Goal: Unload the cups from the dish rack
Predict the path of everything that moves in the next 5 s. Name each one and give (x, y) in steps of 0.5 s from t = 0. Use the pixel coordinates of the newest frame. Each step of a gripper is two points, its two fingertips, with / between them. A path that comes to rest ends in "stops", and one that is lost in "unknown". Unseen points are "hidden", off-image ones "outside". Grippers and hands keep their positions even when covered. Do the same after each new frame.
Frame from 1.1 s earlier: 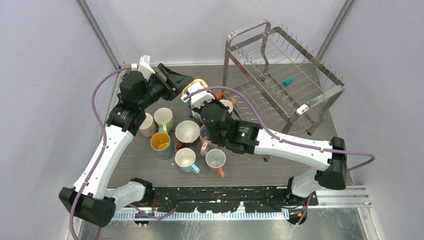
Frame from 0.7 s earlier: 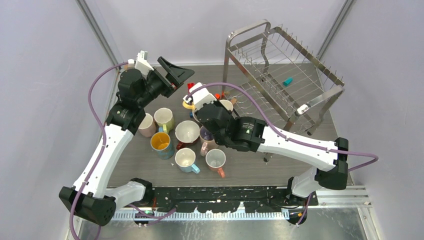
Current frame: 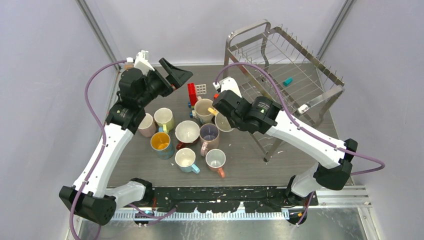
yellow mug: (224, 121) (229, 135) (232, 140) (232, 142) (233, 145) (233, 146) (235, 146) stops
robot's left gripper: (179, 82)/(191, 73) (178, 82)/(191, 73) (179, 85)/(192, 76) (180, 87)/(192, 78) (180, 87)/(193, 79) (181, 88)/(194, 79) (183, 89)/(195, 81) (189, 96)/(203, 89) (186, 100)/(201, 96) (175, 104)/(192, 101) (171, 106)/(189, 105)
robot's right gripper: (235, 116)/(237, 115) (240, 132)/(242, 131) (243, 138)/(245, 137) (243, 141)/(244, 140) (243, 144)/(245, 143) (243, 145)/(245, 145) (241, 145)/(247, 144) (238, 139)/(249, 138) (230, 125)/(247, 123) (222, 113)/(242, 110) (226, 101)/(244, 96)

